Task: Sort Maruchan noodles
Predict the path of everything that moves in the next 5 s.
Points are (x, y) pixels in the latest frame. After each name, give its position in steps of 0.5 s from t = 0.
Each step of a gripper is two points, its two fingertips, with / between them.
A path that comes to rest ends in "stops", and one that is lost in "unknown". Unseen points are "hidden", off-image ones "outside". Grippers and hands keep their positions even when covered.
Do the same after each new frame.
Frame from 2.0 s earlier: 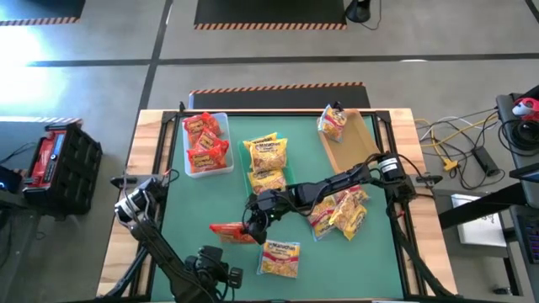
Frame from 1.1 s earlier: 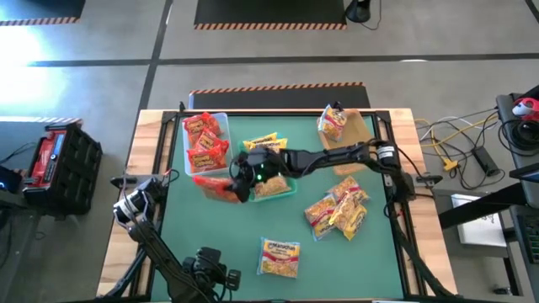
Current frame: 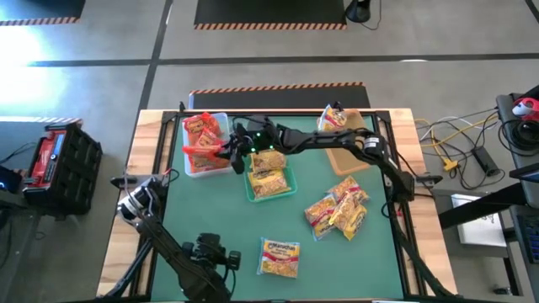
robot's left gripper: (217, 245)/(219, 245) (221, 238)/(224, 238) (220, 241)/(223, 241) (221, 241)/(223, 241) (229, 235)/(231, 236) (237, 228)/(239, 228) (238, 218)/(240, 220) (247, 220)/(249, 221) (265, 226)/(266, 228) (281, 251)/(282, 252) (284, 277)/(286, 278)
robot's right gripper: (216, 152)/(217, 149) (217, 154)/(217, 150) (219, 152)/(219, 149) (219, 153)/(221, 146) (232, 147)/(236, 140) (248, 134)/(251, 126) (288, 150)/(291, 142) (308, 186)/(312, 180) (310, 206)/(314, 199) (315, 229)/(317, 221) (308, 245)/(309, 236)

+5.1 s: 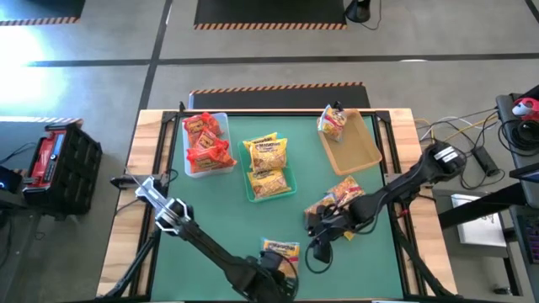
pink and yellow noodle packet: (279, 258) (285, 259) (289, 248) (288, 247) (288, 247) (283, 242) (278, 238) (273, 234) (271, 226) (280, 212) (289, 216)
robot's left gripper: (280, 275)/(282, 277) (278, 270)/(278, 270) (282, 255)/(282, 255) (281, 255)/(281, 255) (280, 256)/(280, 256) (276, 252)/(276, 252) (273, 249)/(273, 249) (276, 249)/(276, 249) (267, 255)/(267, 255) (258, 254)/(258, 254) (262, 242)/(262, 242)
robot's right gripper: (309, 246)/(310, 237) (308, 247)/(309, 238) (306, 240)/(307, 231) (303, 236)/(304, 223) (296, 246)/(298, 233) (294, 248)/(294, 238) (287, 244)/(287, 240) (284, 238)/(284, 238) (283, 229)/(283, 229) (285, 208)/(285, 208) (289, 213)/(289, 213)

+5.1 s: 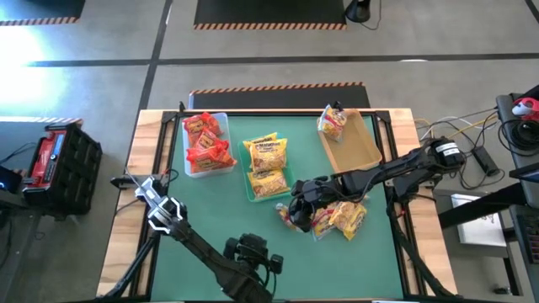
pink and yellow noodle packet: (291, 217) (292, 216) (293, 216) (295, 215) (297, 215) (299, 214) (298, 213) (298, 214) (299, 216) (306, 197) (317, 164)
robot's left gripper: (265, 241)/(265, 241) (278, 230)/(278, 230) (280, 226)/(280, 226) (283, 225)/(283, 225) (284, 221)/(284, 221) (285, 216)/(285, 216) (287, 214)/(287, 214) (287, 215)/(287, 215) (284, 222)/(284, 222) (282, 224)/(282, 224) (278, 218)/(278, 218)
robot's right gripper: (289, 215)/(289, 215) (292, 213)/(292, 213) (291, 212)/(291, 212) (292, 217)/(293, 212) (294, 216)/(296, 210) (301, 212)/(304, 206) (299, 215)/(303, 208) (300, 214)/(302, 209) (301, 214)/(303, 210) (305, 214)/(306, 210) (310, 173)/(312, 170)

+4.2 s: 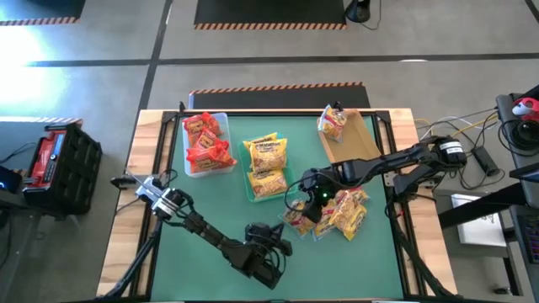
pink and yellow noodle packet: (299, 217) (310, 184) (322, 150) (330, 129) (334, 124) (338, 127) (340, 131) (343, 135) stops
green plastic tray: (267, 169) (267, 169) (267, 169) (267, 169) (267, 169) (267, 169) (267, 169) (267, 169) (267, 169) (267, 166) (269, 158)
robot's left gripper: (283, 224)/(283, 224) (282, 223)/(282, 223) (275, 216)/(275, 216) (256, 200)/(256, 200) (253, 197)/(253, 197) (256, 185)/(256, 185) (258, 182)/(258, 182) (258, 183)/(258, 183) (272, 199)/(272, 199) (268, 203)/(268, 203) (260, 192)/(260, 192)
robot's right gripper: (303, 215)/(305, 211) (305, 206)/(306, 202) (317, 153)/(320, 150) (334, 132)/(337, 129) (339, 125)/(343, 122) (340, 133)/(342, 129) (345, 130)/(348, 123) (349, 122)/(355, 115) (325, 150)/(328, 146) (319, 173)/(321, 168) (318, 184)/(321, 179)

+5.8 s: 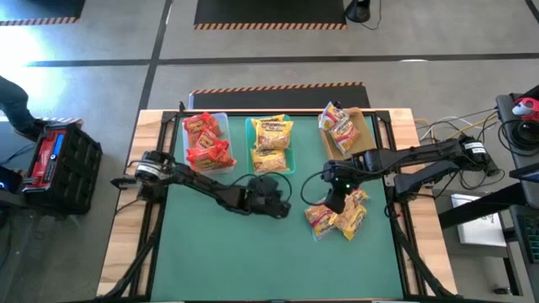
yellow noodle packet: (348, 216) (348, 216) (348, 216) (348, 216) (335, 217) (314, 217) (307, 212) stops
pink and yellow noodle packet: (323, 216) (323, 216) (323, 216) (323, 216) (315, 213) (298, 205) (288, 200) (288, 200) (288, 200) (288, 199) (287, 196)
robot's left gripper: (281, 190)/(281, 190) (296, 203)/(296, 203) (300, 214)/(300, 214) (305, 215)/(305, 215) (305, 218)/(305, 218) (302, 224)/(302, 224) (299, 219)/(299, 219) (308, 225)/(308, 225) (305, 228)/(305, 228) (298, 220)/(298, 220) (289, 218)/(289, 218)
robot's right gripper: (328, 200)/(330, 195) (336, 214)/(339, 208) (352, 226)/(355, 221) (354, 217)/(358, 212) (346, 229)/(349, 224) (313, 217)/(316, 211) (318, 218)/(321, 213) (328, 215)/(330, 209) (324, 219)/(325, 212) (324, 220)/(324, 213) (327, 216)/(328, 209)

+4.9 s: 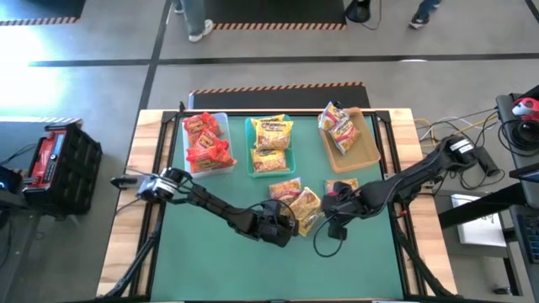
robot's left gripper: (289, 218)/(289, 218) (288, 218)/(288, 218) (298, 224)/(298, 224) (304, 222)/(304, 222) (301, 225)/(301, 225) stops
robot's right gripper: (326, 217)/(327, 211) (326, 205)/(327, 199) (326, 203)/(328, 195) (326, 202)/(328, 195) (325, 198)/(327, 191) (321, 206)/(324, 197) (323, 205)/(326, 195) (319, 210)/(322, 201) (321, 216)/(325, 209) (317, 218)/(321, 210) (306, 217)/(311, 210)

